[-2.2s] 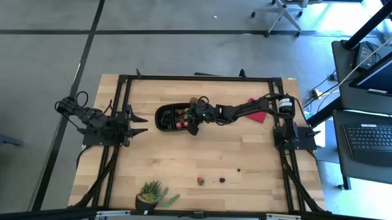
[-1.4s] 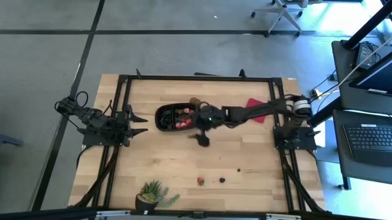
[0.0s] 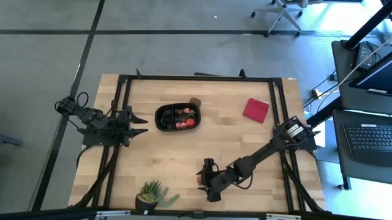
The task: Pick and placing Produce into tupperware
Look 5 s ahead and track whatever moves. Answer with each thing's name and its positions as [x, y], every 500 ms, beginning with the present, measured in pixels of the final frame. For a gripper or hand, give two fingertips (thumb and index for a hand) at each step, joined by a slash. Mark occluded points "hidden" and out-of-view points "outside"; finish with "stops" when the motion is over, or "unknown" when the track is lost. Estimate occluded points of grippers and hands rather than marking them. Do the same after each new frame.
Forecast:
red strawberry: [200, 181] [199, 178] [199, 175] [198, 172] [185, 133] [181, 113] [183, 114] [184, 115] stops
robot's right gripper: [198, 189]/[197, 175] [199, 187]/[198, 175] [199, 183]/[199, 177] [196, 176]/[196, 171] [181, 130]/[182, 125] [188, 114]/[191, 110] [189, 116]/[191, 113] [187, 118]/[191, 111] [204, 145]/[205, 135] [219, 180]/[218, 167] [219, 187]/[219, 175]

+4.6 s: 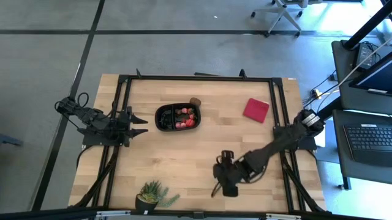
robot's right gripper: [219, 182]/[219, 169] [221, 187]/[222, 175] [223, 187]/[224, 175] [223, 187]/[224, 175] [222, 186]/[223, 176] [222, 183]/[222, 177] [221, 180]/[221, 176] [192, 152]/[192, 148] [165, 124]/[166, 121] stops

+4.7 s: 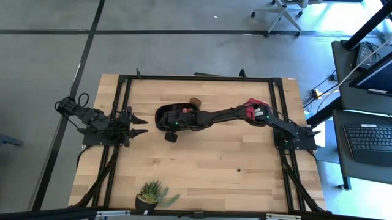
robot's right gripper: [163, 124]/[164, 120] [167, 125]/[169, 116] [214, 144]/[217, 135] [233, 178]/[235, 169] [235, 179]/[237, 169] [238, 176]/[240, 167] [239, 175]/[240, 169] [238, 175]/[239, 170] [237, 173]/[238, 170] [223, 158]/[223, 156] [184, 126]/[185, 124]

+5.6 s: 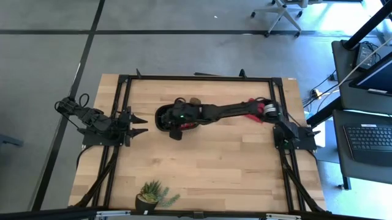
human hand: outside outside outside outside outside outside [213, 208]/[219, 200] [211, 211]/[216, 202] [206, 216]/[211, 206] [202, 217]/[206, 208] [200, 218]/[204, 210]
robot's right gripper: [166, 121]/[166, 119] [164, 125]/[165, 122] [164, 124]/[166, 117] [184, 105]/[186, 96] [204, 84]/[207, 76] [202, 88]/[204, 80] [204, 96]/[206, 85] [203, 101]/[203, 89] [202, 105]/[202, 92] [197, 107]/[197, 94] [194, 109]/[194, 97]

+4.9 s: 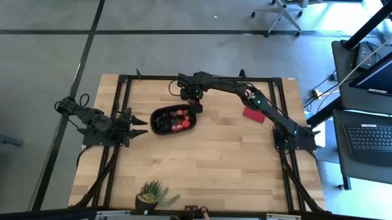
round brown fruit: [192, 102] hidden hidden hidden [192, 100] hidden hidden hidden hidden hidden [175, 117]
robot's right gripper: [194, 109]/[194, 96] [191, 109]/[193, 97] [194, 106]/[196, 96] [195, 105]/[196, 97] [196, 104]/[196, 97] [194, 101]/[195, 93] [178, 119]/[176, 110] [172, 119]/[171, 110] [175, 123]/[174, 114] [179, 121]/[178, 111] [187, 108]/[188, 97]

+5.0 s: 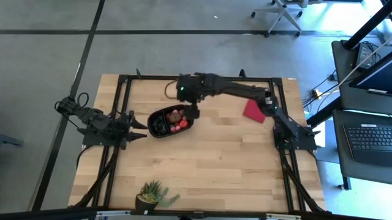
robot's left gripper: [148, 128]/[147, 135] [147, 133]/[145, 140] [147, 132]/[144, 139] [147, 133]/[144, 139] [146, 136]/[142, 143] [139, 143]/[132, 150] [142, 143]/[136, 149] [147, 154]/[142, 160] [150, 177]/[146, 184] [155, 180]/[153, 187] [152, 210]/[150, 217]
robot's right gripper: [187, 108]/[188, 97] [191, 99]/[192, 88] [200, 96]/[204, 86] [222, 107]/[225, 98] [232, 118]/[234, 109] [236, 118]/[238, 109] stops

